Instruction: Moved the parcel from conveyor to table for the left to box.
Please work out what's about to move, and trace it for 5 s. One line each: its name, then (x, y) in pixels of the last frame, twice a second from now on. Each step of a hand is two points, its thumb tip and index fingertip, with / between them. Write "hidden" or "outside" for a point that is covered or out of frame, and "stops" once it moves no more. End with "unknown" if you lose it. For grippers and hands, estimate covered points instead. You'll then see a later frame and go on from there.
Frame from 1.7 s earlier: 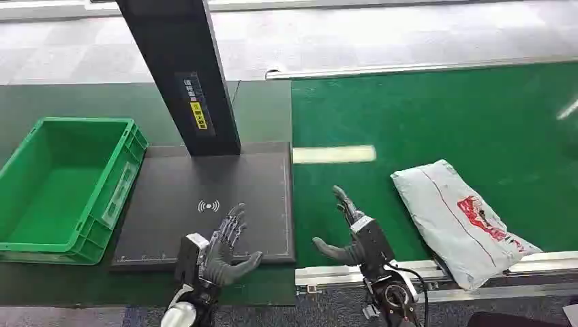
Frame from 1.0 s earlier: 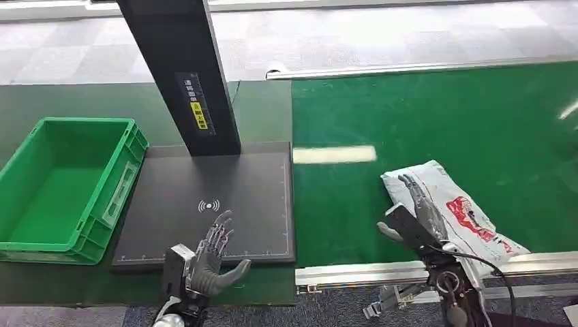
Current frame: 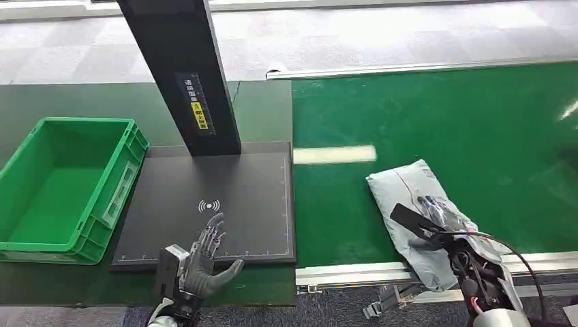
white parcel bag with red print: (432, 225) (429, 211) (427, 197) (401, 180) (333, 182) (287, 196) (285, 196) (296, 188) (296, 188) (293, 189) (287, 193)
large white parcel bag with red and black print: hidden hidden (572, 159) (570, 162) (567, 166) (565, 169) (562, 171) (560, 173) (558, 175) (555, 179) (553, 183)
left robot hand: (242, 262)/(222, 213) (242, 262)/(222, 214) (242, 263)/(221, 215) (245, 257)/(224, 208) (241, 242)/(216, 195) (217, 215)/(168, 180) (216, 207)/(157, 172) (236, 215)/(185, 169) (242, 217)/(194, 168) stops
right robot hand: (411, 242)/(419, 199) (410, 221)/(421, 184) (409, 200)/(422, 170) (389, 178)/(397, 154) (321, 185)/(318, 163) (273, 206)/(262, 185) (275, 207)/(265, 185) (292, 196)/(284, 172) (289, 197)/(271, 162) (279, 196)/(259, 148) (274, 184)/(282, 126)

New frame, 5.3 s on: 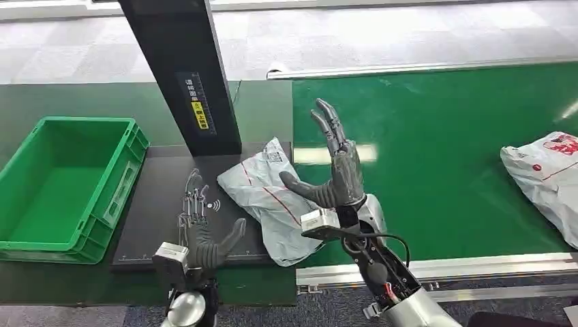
white parcel bag with red print: (279, 201) (280, 200) (281, 199) (282, 198) (258, 192) (234, 187) (210, 182) (156, 142) (98, 111) (28, 122) (1, 149)
large white parcel bag with red and black print: (551, 185) (548, 188) (544, 191) (541, 193) (537, 195) (533, 197) (528, 199) (523, 199) (517, 199) (511, 198) (505, 198)
left robot hand: (243, 220)/(196, 169) (264, 224)/(232, 179) (286, 229)/(269, 190) (307, 233)/(305, 201) (270, 219)/(269, 190) (234, 205)/(233, 179) (197, 191)/(197, 169) (138, 134)/(130, 111) (90, 88)/(76, 65) outside outside
right robot hand: (281, 174)/(312, 111) (318, 185)/(359, 124) (356, 196)/(405, 138) (393, 207)/(451, 151) (380, 205)/(427, 148) (366, 203)/(403, 145) (353, 201)/(379, 143) (353, 204)/(378, 146) (354, 208)/(377, 151) (358, 215)/(379, 159) (358, 219)/(379, 162)

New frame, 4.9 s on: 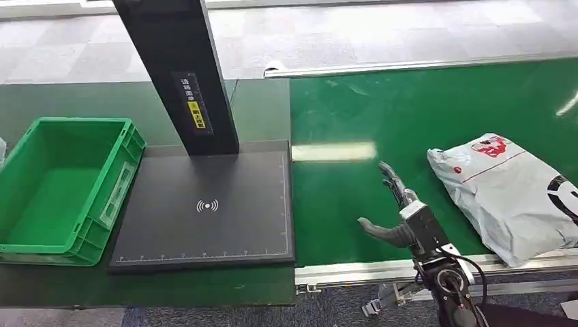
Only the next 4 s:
white parcel bag with red print: (1, 149) hidden hidden hidden hidden (14, 169) (25, 166) (36, 164) (43, 163)
large white parcel bag with red and black print: (506, 198) (501, 199) (496, 201) (490, 202) (484, 201) (478, 201) (471, 201) (465, 201) (461, 201)
right robot hand: (359, 220)/(380, 163) (354, 217)/(374, 159) (350, 214)/(368, 156) (346, 211)/(361, 153) (346, 216)/(361, 157) (347, 219)/(360, 160) (347, 221)/(358, 162) stops

